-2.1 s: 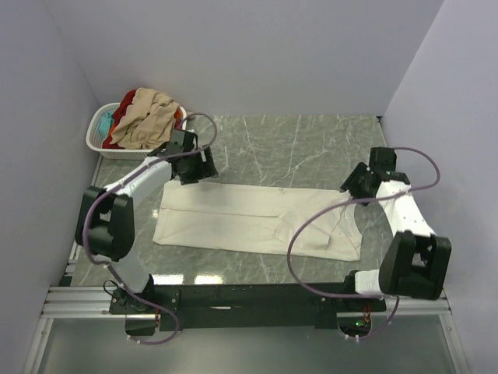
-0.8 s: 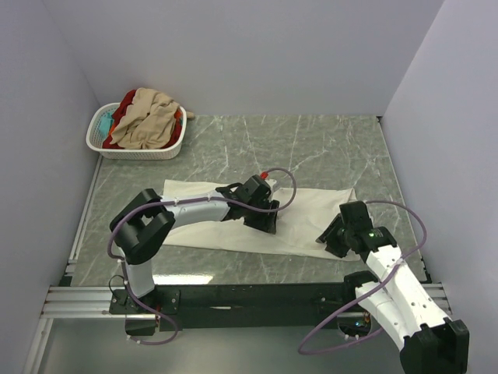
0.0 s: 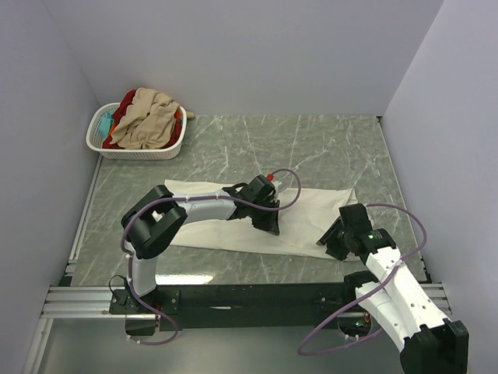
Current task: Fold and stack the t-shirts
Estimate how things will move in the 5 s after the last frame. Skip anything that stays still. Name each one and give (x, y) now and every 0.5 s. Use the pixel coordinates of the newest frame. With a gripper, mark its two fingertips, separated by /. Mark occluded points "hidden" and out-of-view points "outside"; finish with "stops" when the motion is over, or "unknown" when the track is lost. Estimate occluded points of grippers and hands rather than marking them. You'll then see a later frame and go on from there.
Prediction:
robot's left gripper: (278, 233)/(278, 233) (272, 222)/(272, 222) (274, 227)/(274, 227) (274, 228)/(274, 228) (273, 227)/(273, 227) (272, 228)/(272, 228) (270, 227)/(270, 227) (270, 228)/(270, 228) (268, 228)/(268, 228) (267, 228)/(267, 228) (254, 232)/(267, 229)
robot's right gripper: (318, 243)/(326, 250) (319, 244)/(327, 251) (316, 238)/(323, 245) (312, 242)/(320, 248) (306, 235)/(313, 241) (304, 244)/(310, 251) (306, 245)/(313, 252) (307, 247)/(309, 249) (312, 251)/(312, 251) (315, 250)/(315, 250) (314, 234)/(322, 242)

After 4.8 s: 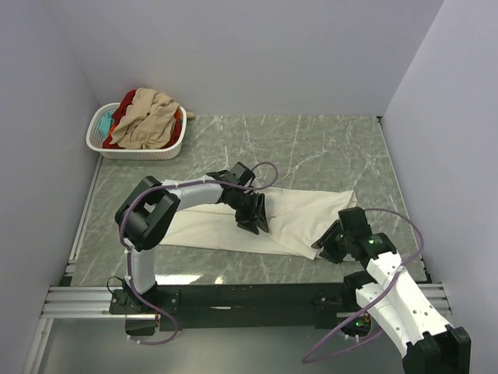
cream t-shirt: (258, 221) (258, 221) (258, 221) (258, 221) (258, 221) (258, 219) (266, 212) (268, 210) (268, 210) (266, 210) (265, 202)
robot's left gripper: (258, 233)/(268, 231) (243, 210)/(257, 206) (229, 197)/(244, 193) (218, 193)/(232, 188) (216, 192)/(230, 186) (214, 190)/(227, 183) (212, 189)/(226, 183) (206, 179)/(221, 173) (201, 202)/(217, 196) (200, 206)/(215, 200) (198, 214)/(214, 208)
robot's right gripper: (313, 246)/(319, 253) (318, 220)/(327, 228) (339, 202)/(347, 211) (347, 192)/(352, 198) (348, 199)/(351, 202) (350, 198)/(352, 199) (352, 181)/(354, 182) (352, 164)/(363, 172) (313, 177)/(324, 184) (310, 188)/(320, 194) (306, 166)/(316, 171)

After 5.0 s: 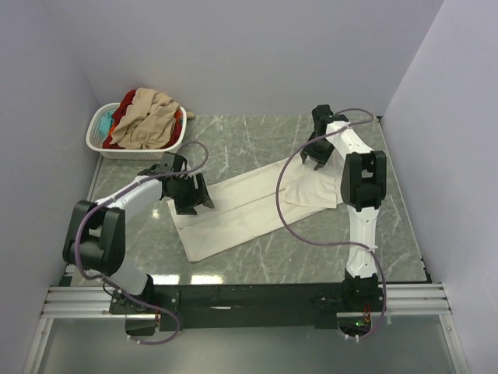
robot's left gripper: (197, 213)/(213, 206) (193, 219)/(209, 213) (198, 230)/(214, 224) (212, 243)/(229, 238) (230, 251)/(248, 248) (234, 249)/(253, 247) (230, 244)/(250, 246) (233, 250)/(252, 252) (247, 256)/(264, 255) (250, 250)/(268, 250) (215, 238)/(234, 237)
robot's right gripper: (305, 163)/(315, 168) (307, 162)/(317, 168) (303, 197)/(313, 203) (303, 193)/(313, 197) (299, 175)/(308, 179) (295, 165)/(304, 169) (295, 168)/(305, 172) (287, 177)/(295, 182) (281, 166)/(289, 170) (278, 175)/(287, 179) (278, 205)/(290, 209)

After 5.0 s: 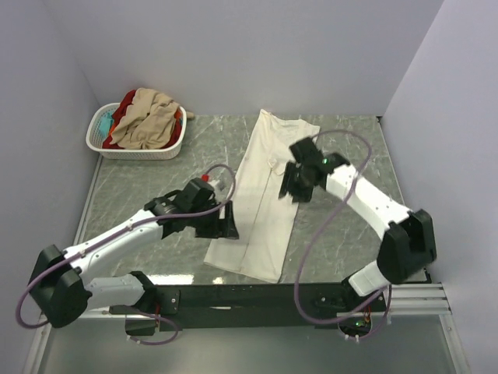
cream t-shirt: (264, 196) (264, 196) (264, 196) (264, 196) (264, 196) (264, 196) (264, 196) (264, 196) (266, 195) (270, 186) (272, 177)
robot's left gripper: (218, 236)/(238, 236) (199, 244)/(217, 242) (200, 244)/(214, 242) (201, 246)/(214, 244) (207, 252)/(212, 251) (208, 257)/(212, 257) (206, 258)/(214, 258) (205, 260)/(209, 260) (212, 255)/(212, 255) (227, 229)/(227, 229) (239, 194)/(239, 194)
robot's right gripper: (280, 197)/(291, 201) (267, 266)/(279, 268) (269, 278)/(279, 280) (272, 279)/(278, 281) (278, 281)/(278, 281) (278, 281)/(278, 281) (278, 281)/(278, 281) (278, 281)/(278, 281) (281, 275)/(281, 275) (291, 247)/(291, 247) (301, 216)/(301, 216)

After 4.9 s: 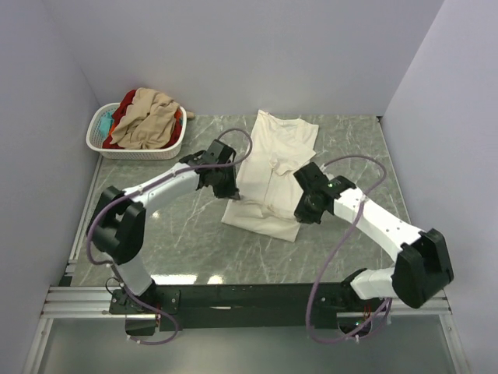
cream t-shirt: (272, 178) (273, 171) (274, 166) (274, 165) (274, 165) (274, 165) (274, 166) (274, 166) (271, 174) (268, 191) (259, 205)
robot's left gripper: (238, 198)/(238, 198) (242, 170)/(242, 170) (245, 159)/(246, 159) (231, 171)/(245, 165) (226, 193)/(239, 189) (225, 200)/(236, 197) (227, 201)/(233, 199) (232, 203)/(232, 203) (228, 210)/(228, 210) (224, 218)/(224, 218) (214, 228)/(214, 228)
robot's right gripper: (300, 220)/(300, 220) (303, 191)/(303, 191) (307, 177)/(307, 177) (302, 166)/(311, 170) (302, 198)/(311, 202) (296, 213)/(302, 216) (294, 216)/(299, 219) (294, 217)/(294, 217) (296, 227)/(296, 227) (298, 239)/(298, 239) (298, 248)/(298, 248)

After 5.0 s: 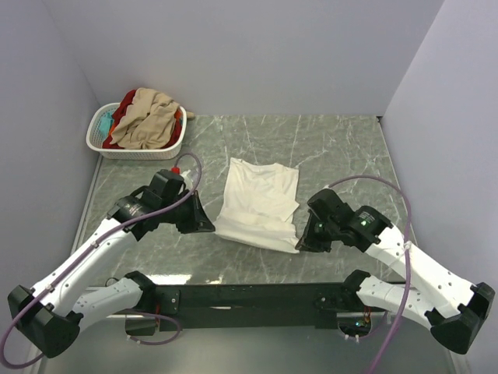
cream t-shirt: (258, 206) (259, 200) (260, 197) (259, 193) (259, 191) stops
robot's left gripper: (214, 228)/(214, 228) (220, 207)/(220, 207) (222, 184)/(222, 184) (223, 167)/(223, 167) (226, 162)/(226, 162) (218, 157)/(230, 148) (214, 171)/(226, 165) (218, 186)/(232, 182) (221, 188)/(228, 186) stops
robot's right gripper: (298, 246)/(298, 246) (301, 227)/(301, 227) (302, 195)/(302, 195) (298, 172)/(298, 172) (297, 170)/(297, 170) (292, 161)/(299, 165) (287, 173)/(300, 179) (287, 193)/(302, 201) (289, 190)/(302, 198) (287, 192)/(298, 199) (281, 191)/(290, 198)

